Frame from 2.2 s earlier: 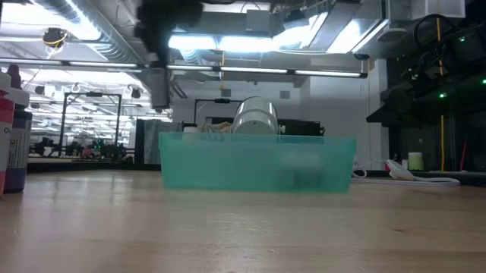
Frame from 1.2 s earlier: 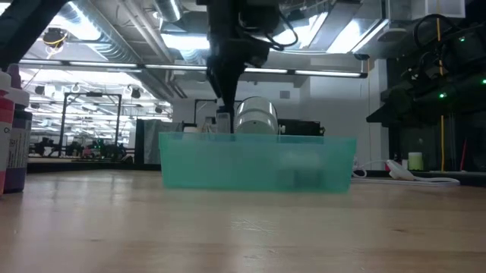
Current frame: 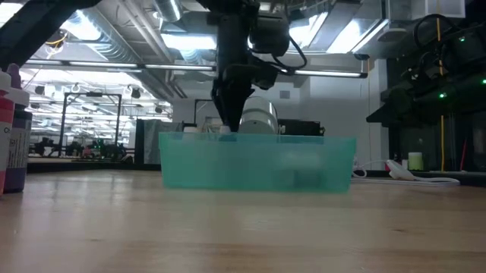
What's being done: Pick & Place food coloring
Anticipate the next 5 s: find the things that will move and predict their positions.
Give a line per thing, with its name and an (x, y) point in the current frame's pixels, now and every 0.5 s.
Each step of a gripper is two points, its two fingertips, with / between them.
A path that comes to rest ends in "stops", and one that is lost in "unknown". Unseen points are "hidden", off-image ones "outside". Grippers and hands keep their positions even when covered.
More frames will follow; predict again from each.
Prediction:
purple food coloring bottle: (14, 134) (14, 134) (14, 134) (14, 134) (14, 134) (14, 134) (14, 134) (15, 135) (15, 135) (40, 121) (100, 91)
robot's left gripper: (229, 133)/(233, 133) (225, 105)/(234, 104) (185, 52)/(196, 45) (121, 35)/(132, 21) outside/(13, 34) outside outside/(2, 84) (15, 109)/(23, 103) (15, 112)/(21, 107) (35, 104)/(39, 101) (110, 74)/(113, 68)

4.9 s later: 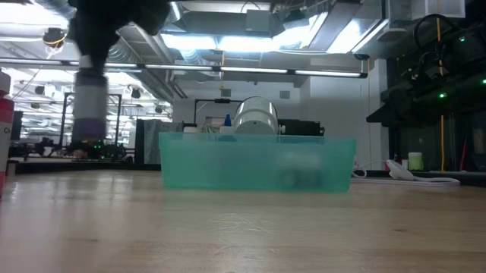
purple food coloring bottle: (90, 94) (142, 80) (196, 94) (216, 118) (226, 142) (229, 147) (222, 147) stops
robot's left gripper: (95, 79)/(99, 74) (143, 63)/(151, 58) (194, 81)/(203, 78) (215, 110)/(225, 109) (223, 131)/(234, 130) (222, 131)/(235, 129) (215, 130)/(228, 129) (211, 128)/(233, 126) (205, 87)/(228, 81) (162, 58)/(175, 42) (100, 83)/(95, 61)

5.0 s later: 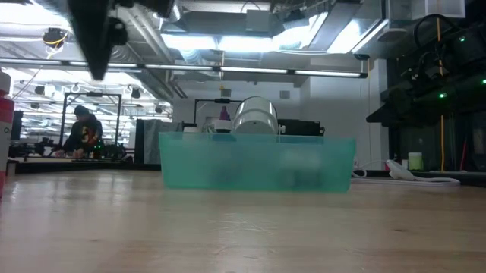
pink food coloring bottle: (2, 132) (2, 132) (2, 132) (2, 128) (14, 108) (80, 61) (177, 74) (215, 112) (226, 136) (223, 142) (221, 146)
robot's left gripper: (100, 83)/(95, 61) (30, 95)/(1, 69) outside outside outside (81, 36)/(78, 27) (180, 53)/(183, 48) (216, 93)/(222, 90) (222, 116)/(228, 114) (216, 125)/(222, 124) (220, 128)/(228, 127)

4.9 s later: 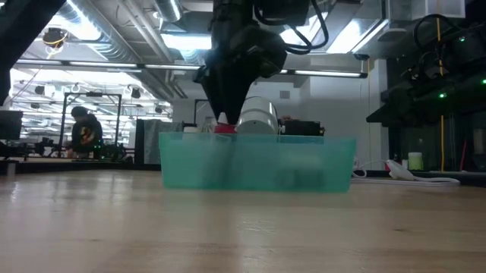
robot's left gripper: (221, 128)/(229, 127) (214, 127)/(223, 126) (208, 109)/(224, 105) (180, 75)/(192, 66) (77, 72)/(86, 64) outside outside outside outside outside (100, 67)/(106, 65)

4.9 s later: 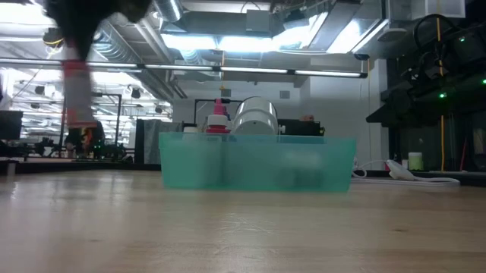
red food coloring bottle: (77, 83) (142, 98) (195, 113) (196, 127) (197, 142) (198, 148) stops
robot's left gripper: (77, 66)/(82, 64) (165, 79)/(171, 77) (191, 97)/(197, 96) (199, 118)/(205, 119) (196, 132)/(201, 133) (195, 133)/(202, 134) (194, 127)/(204, 128) (167, 84)/(176, 84) (102, 55)/(101, 36) outside outside

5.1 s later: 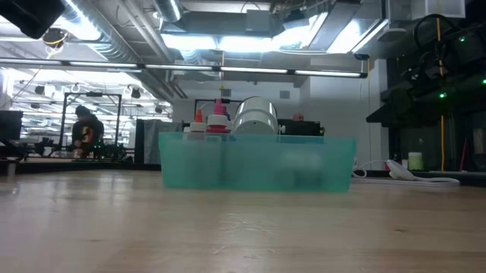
yellow food coloring bottle: hidden hidden hidden hidden hidden (186, 92) (192, 123) (189, 141) (192, 144) stops
robot's left gripper: outside outside outside (51, 48)/(50, 43) (148, 54)/(150, 51) (190, 79)/(193, 77) (188, 110)/(191, 109) (184, 128)/(186, 128) (184, 129)/(188, 129) (177, 97)/(187, 93) (185, 72)/(193, 58)

